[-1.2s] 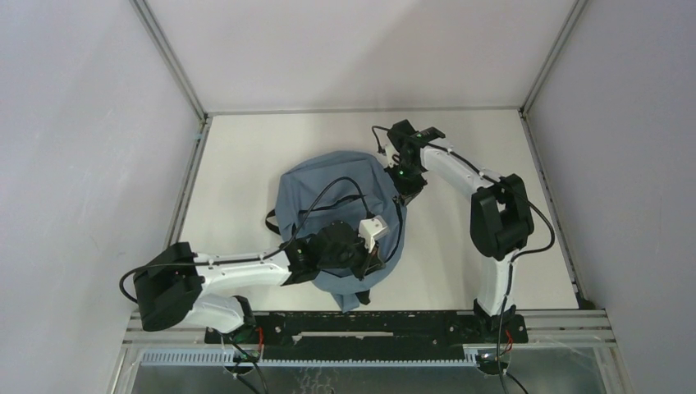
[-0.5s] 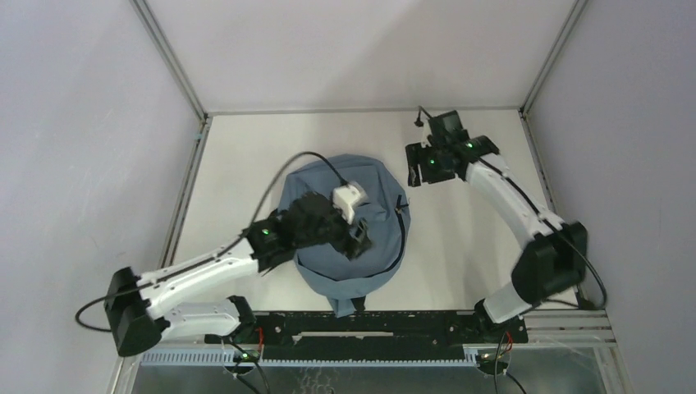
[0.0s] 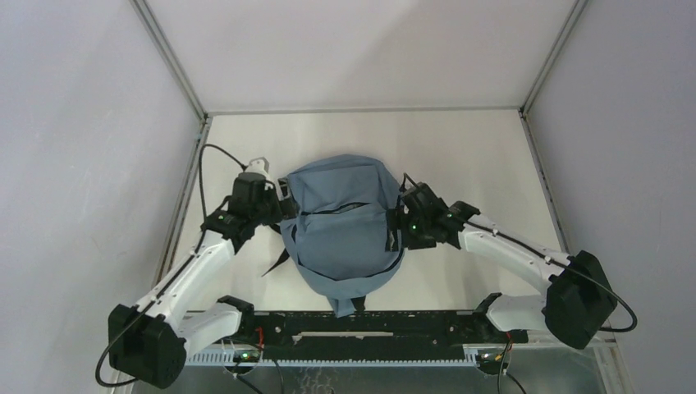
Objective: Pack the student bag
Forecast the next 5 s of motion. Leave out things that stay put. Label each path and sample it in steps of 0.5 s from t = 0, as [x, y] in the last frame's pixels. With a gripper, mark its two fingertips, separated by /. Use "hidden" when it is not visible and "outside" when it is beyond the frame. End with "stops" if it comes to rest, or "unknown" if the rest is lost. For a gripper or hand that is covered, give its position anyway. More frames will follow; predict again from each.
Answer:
blue-gray backpack: [344, 227] [363, 224] [365, 224] [365, 224] [365, 224] [365, 220] [365, 219] [364, 218] [365, 218] [370, 216] [372, 216]
robot's left gripper: [273, 212]/[298, 206] [310, 237]/[324, 234] [300, 225]/[315, 220] [278, 236]/[292, 225] [278, 238]/[292, 227] [279, 237]/[293, 226] [281, 240]/[294, 229] [282, 243]/[295, 232] [282, 241]/[296, 229] [296, 240]/[312, 228] [308, 223]/[324, 213]
robot's right gripper: [388, 247]/[411, 245] [423, 231]/[439, 234] [362, 200]/[381, 194] [323, 218]/[330, 206] [330, 225]/[336, 211] [333, 211]/[333, 211] [329, 210]/[332, 205] [329, 202]/[329, 202] [331, 199]/[331, 199] [345, 193]/[345, 193] [338, 190]/[338, 190]

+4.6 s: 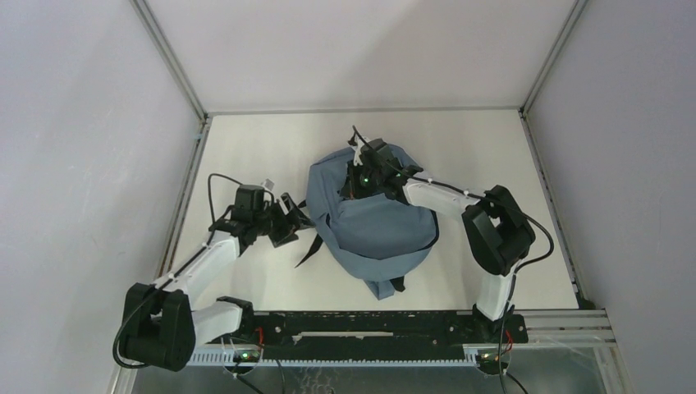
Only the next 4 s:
blue-gray backpack: [372, 216] [372, 216] [372, 216] [372, 216] [367, 216] [362, 218] [369, 218] [390, 212] [415, 202]
robot's left gripper: [298, 236]/[314, 224] [312, 221]/[328, 211] [317, 221]/[327, 214] [328, 214]/[328, 214] [321, 211]/[321, 211] [313, 219]/[313, 219] [315, 220]/[315, 220] [364, 214]/[364, 214] [329, 177]/[354, 175]
robot's right gripper: [342, 194]/[342, 194] [337, 189]/[337, 189] [337, 190]/[337, 190] [341, 190]/[341, 190] [367, 185]/[367, 185] [397, 183]/[397, 183] [408, 183]/[408, 183] [447, 169]/[447, 169] [457, 119]/[480, 132]

